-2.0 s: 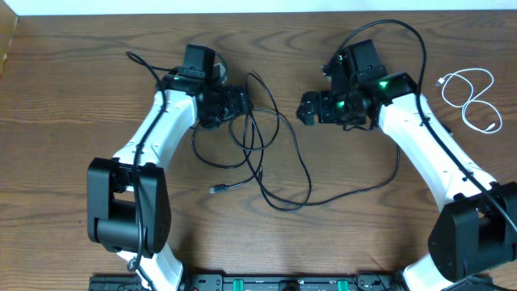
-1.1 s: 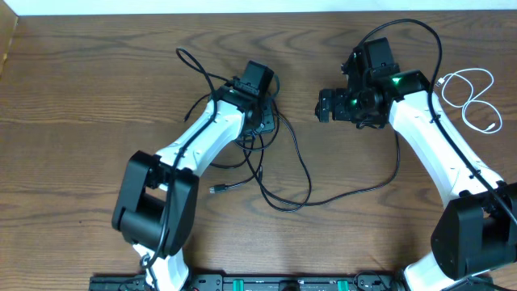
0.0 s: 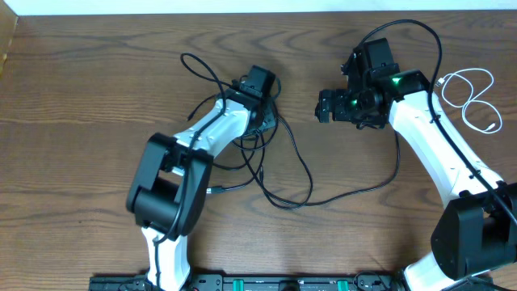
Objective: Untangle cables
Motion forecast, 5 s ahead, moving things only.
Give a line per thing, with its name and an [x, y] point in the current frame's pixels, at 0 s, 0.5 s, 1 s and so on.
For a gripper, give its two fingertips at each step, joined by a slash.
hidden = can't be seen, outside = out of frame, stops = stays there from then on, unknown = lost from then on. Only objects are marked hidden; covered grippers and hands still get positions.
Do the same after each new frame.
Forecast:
black cable: [279, 158] [297, 133] [297, 129] [299, 129] [301, 130] [299, 133] [297, 136] stops
black cable: [264, 154] [269, 108] [262, 112] [266, 109] [277, 114] [276, 123] [275, 128] [276, 130] stops
robot's left gripper: [261, 123]/[262, 122] [263, 79]/[264, 79] [259, 82]/[260, 82] [281, 83]/[282, 83] [279, 87]/[280, 86] [273, 103]/[274, 103] [273, 113]/[274, 113] [275, 120]/[276, 120] [275, 121]/[276, 122] [275, 123]/[276, 124] [279, 125]/[280, 125]
robot's right gripper: [317, 112]/[354, 115] [295, 115]/[329, 115] [278, 120]/[311, 116] [268, 123]/[303, 115] [304, 116]/[304, 116] [336, 112]/[339, 112] [291, 108]/[309, 98] [292, 102]/[292, 102] [295, 114]/[313, 100] [285, 115]/[295, 94] [284, 99]/[285, 98]

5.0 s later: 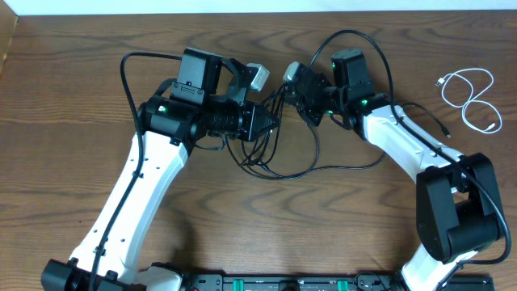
black cable: [300, 139] [299, 135] [269, 133] [224, 158] [226, 154] [234, 162] [249, 166] [255, 165] [257, 163] [283, 172] [276, 149]
black cable: [278, 132] [304, 108] [330, 105] [331, 104] [333, 94] [307, 102] [331, 118] [337, 124] [339, 120] [343, 124] [350, 116]
robot's left gripper: [279, 125]/[280, 125] [265, 121]/[267, 122] [232, 110]/[233, 110] [208, 107]/[210, 107] [224, 99]/[225, 99] [242, 102]/[243, 103] [277, 122]/[278, 123] [285, 125]/[286, 126] [295, 124]/[296, 125] [297, 135]/[297, 136] [302, 85]/[303, 86]
robot's right gripper: [284, 99]/[285, 98] [342, 70]/[342, 70] [419, 78]/[419, 78] [449, 88]/[449, 88] [416, 80]/[436, 88] [349, 87]/[371, 79] [311, 97]/[329, 86] [312, 98]/[325, 109] [312, 104]/[312, 104] [341, 89]/[341, 89] [359, 99]/[359, 99]

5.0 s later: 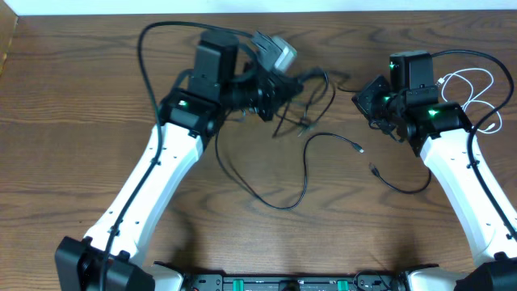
black cable: [276, 149] [278, 151] [279, 154] [278, 155] [276, 155] [274, 154] [278, 158] [280, 159] [283, 159] [285, 165] [286, 169]
black cable: [350, 116] [345, 115] [340, 115] [337, 115] [333, 115] [329, 112] [329, 113] [332, 114] [335, 116] [339, 120] [342, 122]
robot's left gripper: [302, 85]/[303, 86] [277, 71]/[278, 72] [292, 102]/[293, 103] [289, 99]/[289, 100] [287, 98]/[288, 99] [273, 87]/[275, 87] [276, 89]/[277, 89] [285, 94]/[286, 94] [288, 98]/[289, 98] [261, 92]/[263, 92] [249, 100]/[258, 99]
robot's right gripper: [359, 99]/[359, 99] [356, 98]/[356, 98] [325, 78]/[331, 88] [307, 91]/[313, 96] [291, 105]/[299, 106] [291, 109]/[300, 109] [282, 107]/[295, 106] [281, 102]/[295, 102] [305, 102]/[313, 104] [383, 101]/[392, 105] [354, 103]/[374, 112]

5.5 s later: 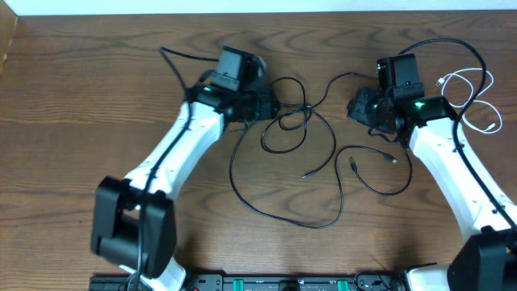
robot's left gripper: [268, 107]/[284, 106] [273, 109]/[290, 105] [286, 121]/[300, 118] [302, 127]/[306, 127] [297, 127]/[309, 126] [299, 126]/[310, 125] [298, 127]/[310, 126] [292, 136]/[307, 134] [291, 139]/[305, 136] [288, 141]/[305, 138] [286, 144]/[299, 136]
robot's right gripper: [349, 105]/[366, 113] [346, 108]/[365, 117] [346, 110]/[365, 119] [346, 112]/[366, 120] [335, 112]/[353, 124] [334, 111]/[343, 118] [325, 119]/[330, 123] [323, 120]/[323, 120] [318, 122]/[318, 122] [314, 122]/[314, 122] [314, 122]/[314, 122]

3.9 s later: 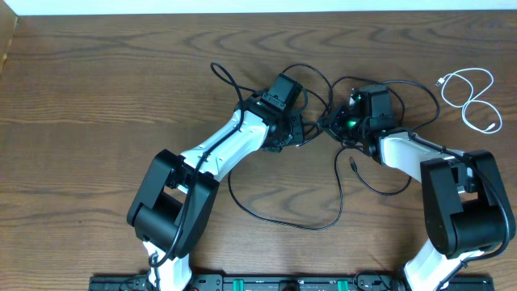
robot's left gripper: [290, 139]/[305, 137] [293, 137]/[305, 135] [286, 144]/[301, 137] [290, 143]/[297, 135] [293, 145]/[300, 136] [296, 140]/[298, 137] [294, 147]/[301, 137] [294, 145]/[299, 138] [295, 141]/[296, 139] stops
robot's right gripper: [319, 121]/[319, 121] [314, 122]/[314, 122] [314, 122]/[314, 122] [314, 122]/[314, 122] [314, 122]/[314, 122] [314, 122]/[314, 122] [314, 122]/[314, 122] [314, 122]/[314, 122] [314, 122]/[314, 122] [313, 121]/[314, 123] [306, 120]/[311, 127]

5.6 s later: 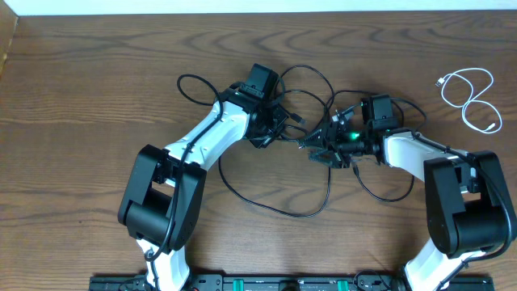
robot's right gripper: [301, 142]/[309, 155] [301, 120]/[305, 127] [292, 114]/[295, 122] [300, 142]/[309, 157] [286, 132]/[290, 141] [295, 129]/[303, 142] [299, 137]/[307, 148] [284, 128]/[292, 144] [294, 122]/[304, 138] [295, 134]/[309, 149] [294, 135]/[302, 145]

